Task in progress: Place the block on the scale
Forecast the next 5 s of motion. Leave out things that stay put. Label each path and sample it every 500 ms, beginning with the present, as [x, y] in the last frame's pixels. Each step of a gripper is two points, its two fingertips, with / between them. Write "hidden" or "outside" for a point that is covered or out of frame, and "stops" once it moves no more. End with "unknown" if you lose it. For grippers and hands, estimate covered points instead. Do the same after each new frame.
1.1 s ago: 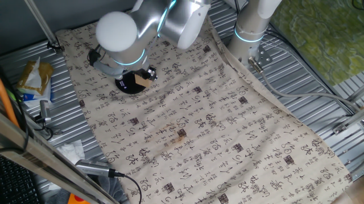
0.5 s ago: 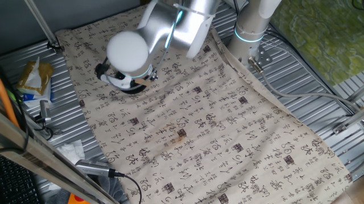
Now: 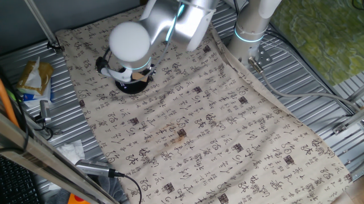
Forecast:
wooden block: [139, 75] [135, 74] [131, 75] [130, 76] [130, 77] stops
gripper: [147, 73]/[134, 69] [142, 72]/[129, 68] [138, 73]/[125, 69] [137, 73]/[124, 70] [137, 75]/[124, 72] stops

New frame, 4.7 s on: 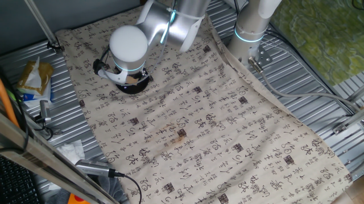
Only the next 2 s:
gripper: [137, 77]/[124, 73] [137, 77]/[125, 73] [137, 77]/[124, 73] [138, 78]/[124, 73] [141, 76]/[119, 69]

